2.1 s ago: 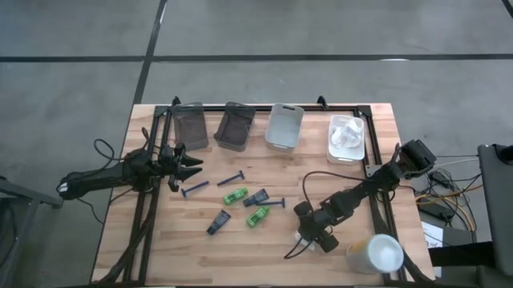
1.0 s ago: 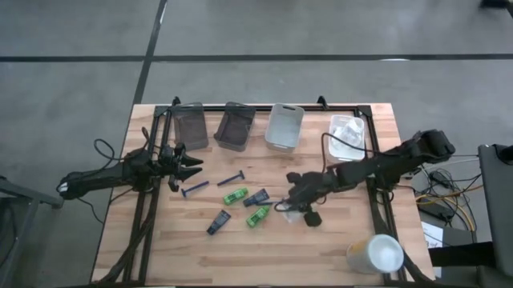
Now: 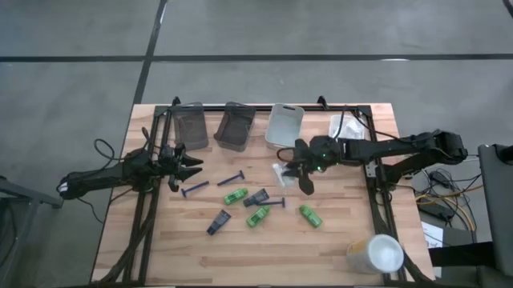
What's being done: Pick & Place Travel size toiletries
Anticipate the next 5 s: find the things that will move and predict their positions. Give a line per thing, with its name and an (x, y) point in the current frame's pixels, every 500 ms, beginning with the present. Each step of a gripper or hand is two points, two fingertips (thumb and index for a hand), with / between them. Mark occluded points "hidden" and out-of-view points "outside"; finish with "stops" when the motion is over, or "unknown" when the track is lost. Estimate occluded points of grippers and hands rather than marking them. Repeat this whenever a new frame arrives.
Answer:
white plastic toiletry packet: (284, 174) (286, 155) (300, 136) (328, 129) hidden hidden hidden hidden hidden (346, 133) (346, 133)
robot's right gripper: (281, 174)/(281, 171) (282, 155)/(283, 152) (294, 135)/(295, 132) (329, 128)/(332, 126) (347, 130)/(349, 128) (343, 135)/(347, 133) (341, 140)/(347, 135) (337, 142)/(348, 132) (329, 147)/(340, 134) (321, 167)/(327, 153) (313, 191)/(312, 177)

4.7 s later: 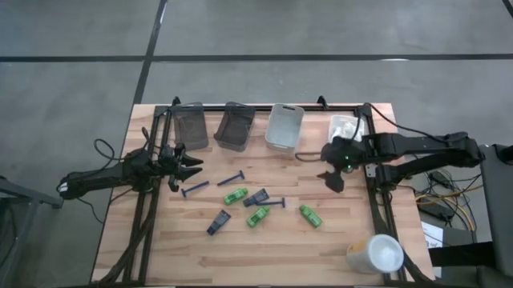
small green bottle: (310, 215) (310, 215) (310, 215) (310, 215) (310, 215) (310, 215) (311, 215) (312, 215) (309, 211) (298, 199) (290, 191)
robot's right gripper: (318, 175)/(321, 160) (310, 200)/(310, 188) (310, 211)/(313, 202) (311, 221)/(313, 211) (307, 220)/(312, 210) (309, 221)/(315, 209) (306, 222)/(312, 210) (308, 219)/(311, 212) (305, 215)/(307, 208) (296, 205)/(299, 197) (287, 198)/(288, 190)

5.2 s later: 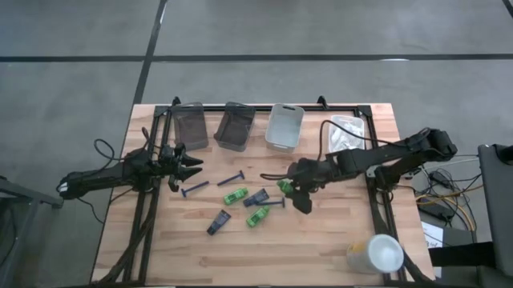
small green bottle: (288, 189) (286, 182) (284, 173) (283, 152) (281, 130) (280, 114) (281, 116) (282, 118) (284, 120) stops
human hand: outside outside outside outside outside (312, 286)/(317, 280) (311, 285)/(314, 269) (310, 282)/(310, 259) (311, 284)/(311, 256) (315, 286)/(315, 266) outside
robot's right gripper: (286, 196)/(288, 188) (284, 188)/(285, 180) (283, 183)/(285, 175) (281, 171)/(282, 163) (280, 138)/(282, 132) (275, 117)/(279, 111) (283, 118)/(286, 111) (285, 122)/(288, 115) (285, 122)/(290, 112) (283, 115)/(290, 103) (279, 121)/(286, 108)

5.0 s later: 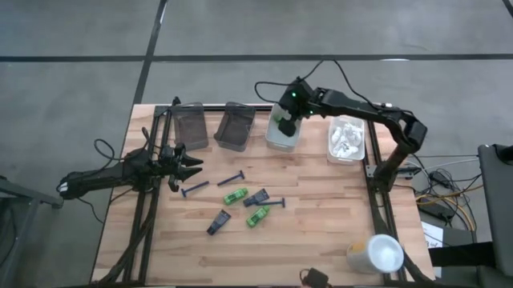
robot's right gripper: (279, 121)/(286, 108) (277, 144)/(282, 130) (273, 168)/(274, 154) (276, 186)/(274, 174) (281, 200)/(279, 188) (292, 201)/(292, 188) (309, 196)/(306, 180) (319, 192)/(315, 171) (329, 191)/(325, 172) (327, 188)/(323, 168) (327, 188)/(323, 168)

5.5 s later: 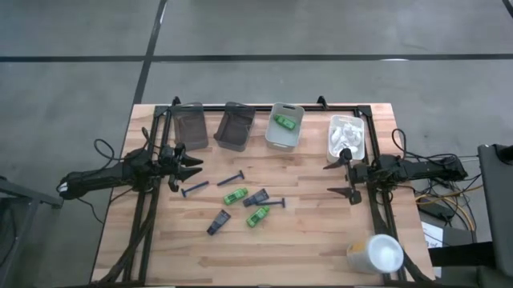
robot's left gripper: (203, 163)/(202, 169) (203, 160)/(202, 167) (203, 160)/(202, 164) (205, 162)/(206, 166) (212, 160)/(213, 167) (219, 159)/(220, 166) (224, 165)/(227, 173) (229, 168)/(232, 177) (231, 168)/(234, 177) (233, 163)/(235, 172) (230, 171)/(232, 180)

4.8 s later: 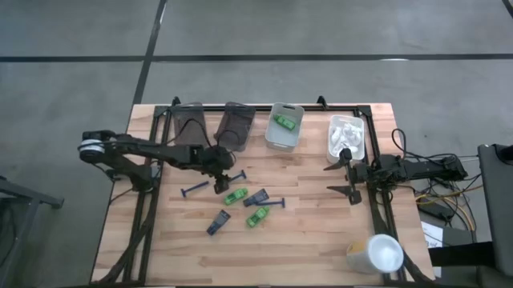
robot's left gripper: (232, 168)/(234, 178) (230, 171)/(233, 181) (230, 170)/(233, 179) (230, 172)/(234, 180) (243, 170)/(246, 179) (233, 175)/(237, 184) (232, 174)/(236, 184) (231, 175)/(236, 184) (238, 169)/(243, 178) (240, 175)/(245, 184) (242, 177)/(243, 179)
robot's right gripper: (327, 186)/(323, 170) (326, 185)/(324, 171) (326, 184)/(324, 172) (326, 185)/(324, 170) (326, 156)/(331, 145) stops

